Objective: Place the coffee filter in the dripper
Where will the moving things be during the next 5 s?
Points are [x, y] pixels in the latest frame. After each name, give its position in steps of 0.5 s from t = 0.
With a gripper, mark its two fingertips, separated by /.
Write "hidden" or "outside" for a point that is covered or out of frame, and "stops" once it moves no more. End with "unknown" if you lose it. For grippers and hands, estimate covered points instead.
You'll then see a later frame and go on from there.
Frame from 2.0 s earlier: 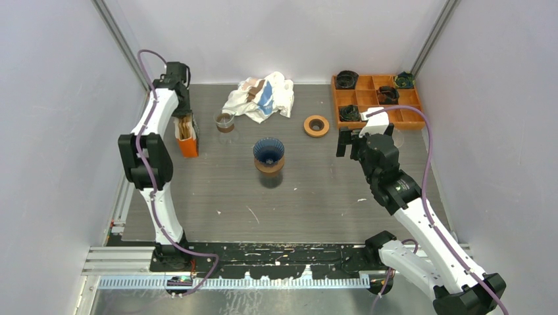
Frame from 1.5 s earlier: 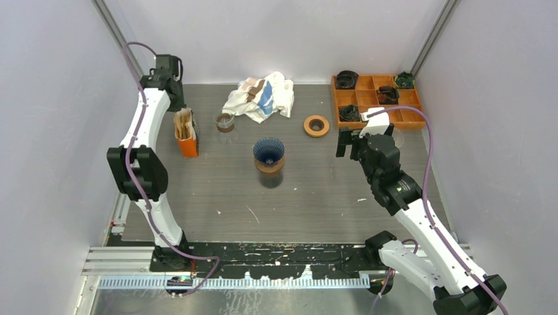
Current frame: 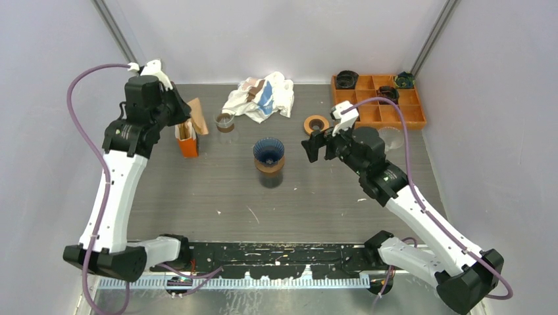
brown paper coffee filter: [197, 117] [229, 120] [244, 121] [252, 122] [256, 123] [258, 123] [258, 128] [254, 128] [259, 121] hidden [270, 143]
robot's left gripper: [189, 107]/[189, 107] [220, 112]/[221, 112] [240, 118]/[240, 118] [244, 119]/[245, 119] [247, 121]/[248, 120] [249, 122]/[250, 122] [248, 122]/[250, 122] [231, 123]/[252, 121] [220, 124]/[245, 122] [235, 130]/[258, 129] [245, 136]/[266, 133]
robot's right gripper: [302, 142]/[327, 130] [278, 142]/[300, 124] [254, 152]/[272, 129] [254, 144]/[269, 128] [255, 137]/[268, 126] [259, 132]/[268, 125] [262, 131]/[262, 131] [262, 127]/[262, 127] [268, 121]/[268, 121] [273, 134]/[273, 134] [272, 138]/[272, 138]

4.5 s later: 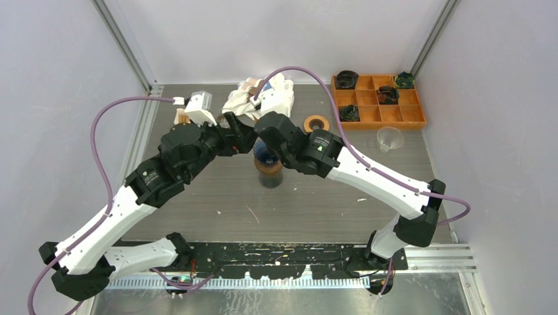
robot's left gripper: [235, 131]/[259, 129] [245, 136]/[266, 133] [250, 138]/[267, 136] [245, 139]/[260, 138] [249, 139]/[254, 138] [248, 138]/[249, 138] [252, 142]/[254, 142] [254, 149]/[256, 149] [253, 150]/[255, 151] stops
robot's right gripper: [273, 135]/[273, 135] [272, 138]/[272, 138] [277, 135]/[277, 135] [278, 133]/[278, 133] [277, 134]/[277, 134] [283, 133]/[283, 133] [282, 138]/[282, 138] [283, 142]/[283, 142] [283, 144]/[284, 144] stops

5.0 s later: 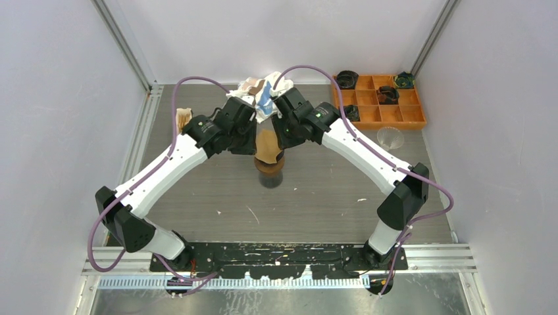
robot's right gripper: [279, 146]/[287, 144] [276, 146]/[287, 142] [276, 149]/[287, 145] [275, 152]/[287, 147] [271, 148]/[287, 143] [270, 151]/[286, 146] [276, 155]/[292, 148] [277, 154]/[293, 147] [268, 152]/[285, 147] [271, 157]/[288, 150] [274, 158]/[291, 150]

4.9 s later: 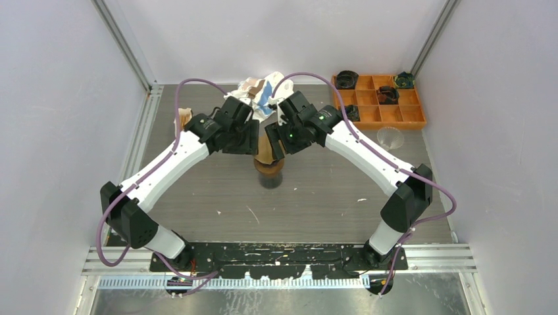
robot's left gripper: [240, 151]/[257, 151] [242, 149]/[264, 149] [244, 145]/[265, 144] [242, 144]/[263, 143] [242, 145]/[263, 144] [242, 145]/[264, 144] [242, 144]/[264, 143] [241, 145]/[264, 144] [240, 144]/[263, 143] [238, 145]/[260, 145] [237, 146]/[258, 147]

